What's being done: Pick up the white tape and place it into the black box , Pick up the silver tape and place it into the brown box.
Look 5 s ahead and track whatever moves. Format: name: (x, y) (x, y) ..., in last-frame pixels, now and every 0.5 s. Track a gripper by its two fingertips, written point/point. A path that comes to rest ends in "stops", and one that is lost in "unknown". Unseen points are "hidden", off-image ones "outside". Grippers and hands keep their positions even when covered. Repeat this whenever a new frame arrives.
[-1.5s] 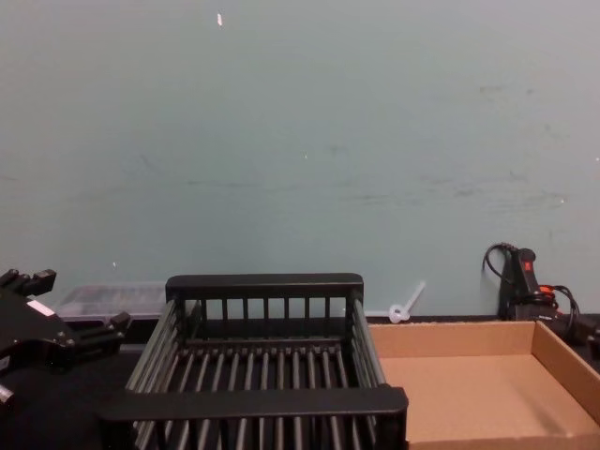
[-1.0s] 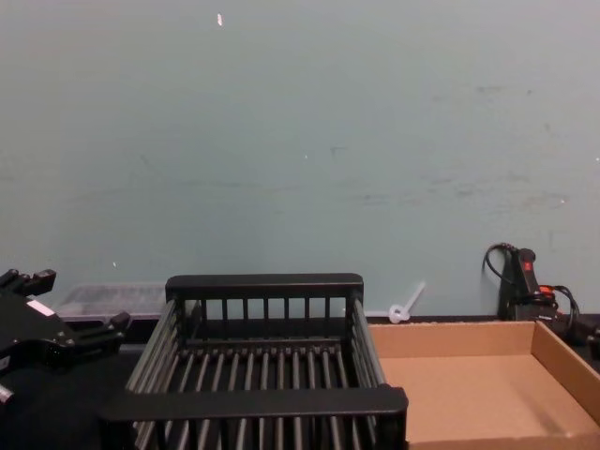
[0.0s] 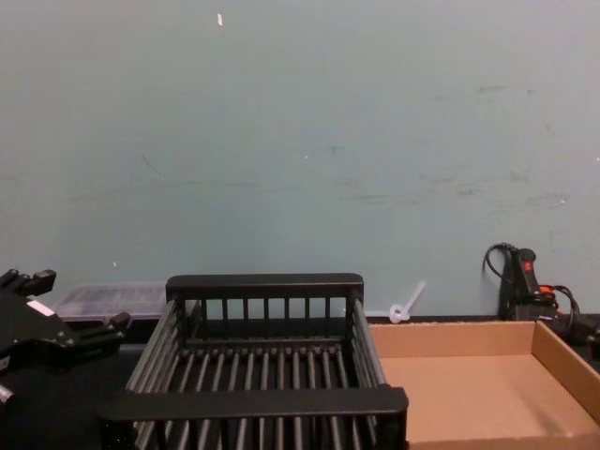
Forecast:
robot's right gripper: (582, 316)/outside (584, 311)/outside (598, 315)/outside outside outside outside outside outside outside outside outside

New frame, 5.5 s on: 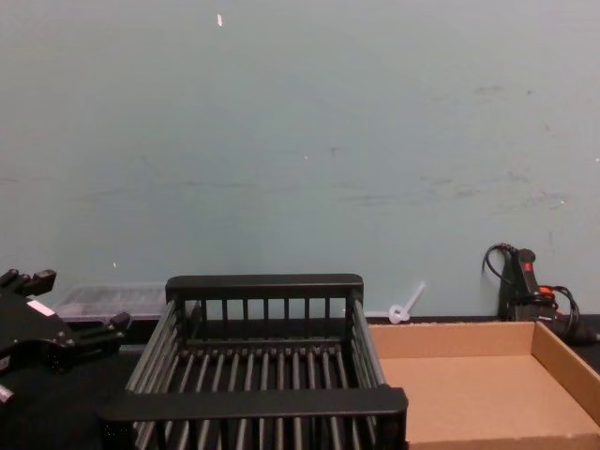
white tape roll: hidden hidden hidden hidden hidden hidden (551, 427) (496, 371) (429, 336) (370, 325) (327, 324)
robot's right gripper: outside outside outside outside outside outside (592, 404)/(597, 400) (522, 330)/(527, 327) (454, 298)/(459, 295) (397, 283)/(402, 280) (347, 289)/(352, 286)

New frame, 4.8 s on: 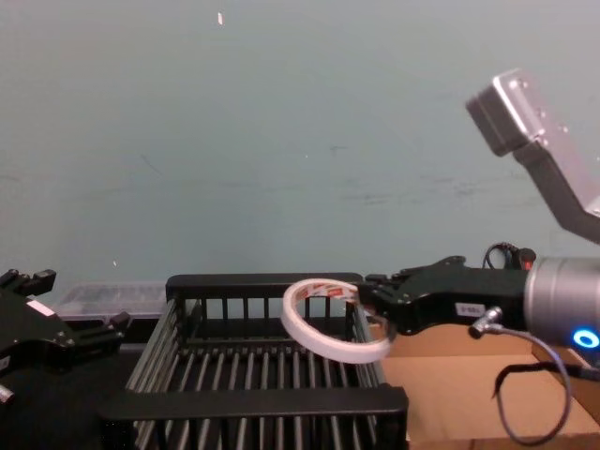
white tape roll: (337, 321) (312, 330) (309, 363) (308, 390) (307, 395) stops
robot's right gripper: (364, 283)/(369, 280) (338, 292)/(343, 289) (339, 291)/(344, 288) (324, 298)/(351, 281) (312, 306)/(363, 274) (327, 285)/(382, 256) (384, 275)/(439, 246) (448, 324)/(503, 293) (470, 432)/(523, 388) outside/(514, 443) outside

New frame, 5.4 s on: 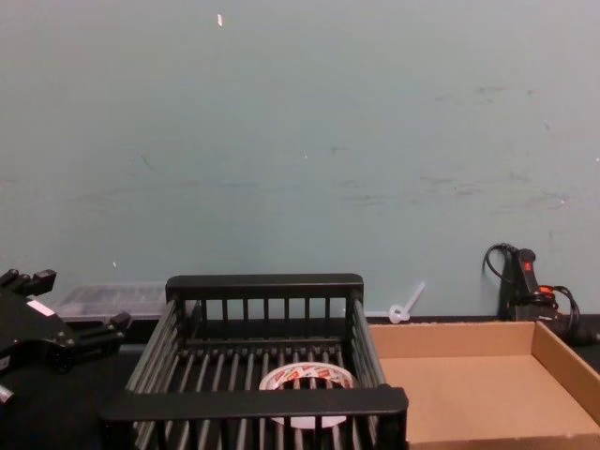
robot's right gripper: outside outside outside outside outside outside outside outside outside outside/(497, 443) (511, 368)/(520, 363)

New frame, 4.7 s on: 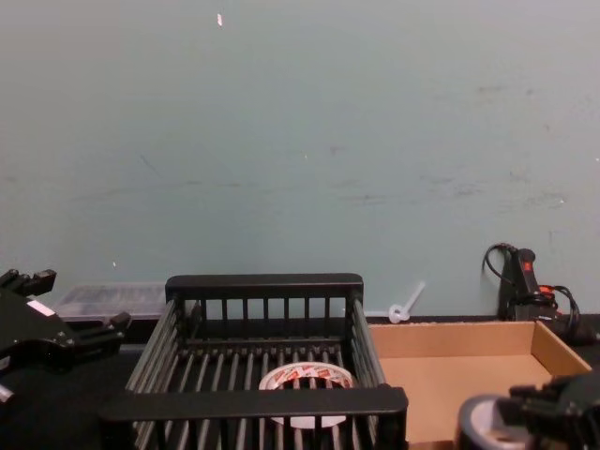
silver tape roll: (498, 434) (497, 415) (495, 396) (496, 395) (497, 402) (500, 410) stops
robot's right gripper: (502, 405)/(511, 398) (511, 355)/(520, 350) (502, 358)/(511, 353) (501, 365)/(510, 360) (495, 367)/(513, 358) (481, 373)/(524, 352) (482, 356)/(538, 332) (515, 293)/(584, 269) (537, 307)/outside (542, 307)/outside (541, 307)/outside

